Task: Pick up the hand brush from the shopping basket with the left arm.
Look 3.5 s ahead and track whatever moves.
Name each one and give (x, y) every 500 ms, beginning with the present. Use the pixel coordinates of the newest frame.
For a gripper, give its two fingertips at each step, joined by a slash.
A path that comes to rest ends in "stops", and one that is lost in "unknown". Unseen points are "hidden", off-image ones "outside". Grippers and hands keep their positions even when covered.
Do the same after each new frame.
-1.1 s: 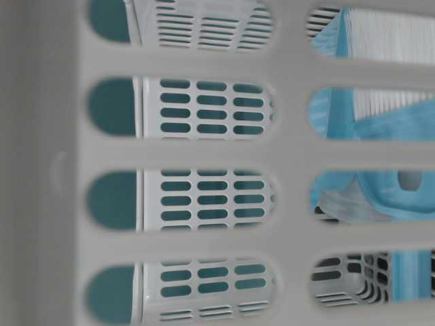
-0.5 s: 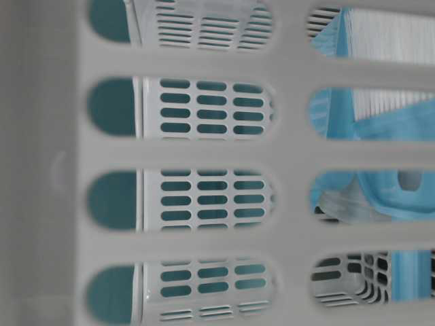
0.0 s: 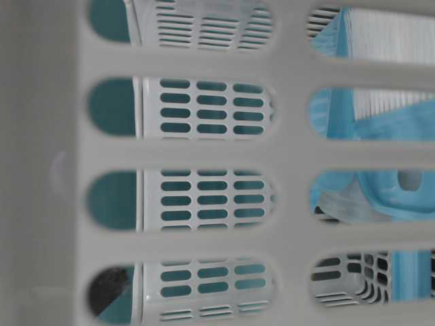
blue hand brush with white bristles: (400, 170) (400, 170) (400, 170) (396, 169) (387, 168) (229, 146) hidden hidden
black gripper: (126, 273)/(128, 287) (248, 272)/(246, 291) (379, 268)/(380, 288) (433, 260)/(433, 286) (433, 259)/(433, 284) (302, 231)/(306, 273) outside outside

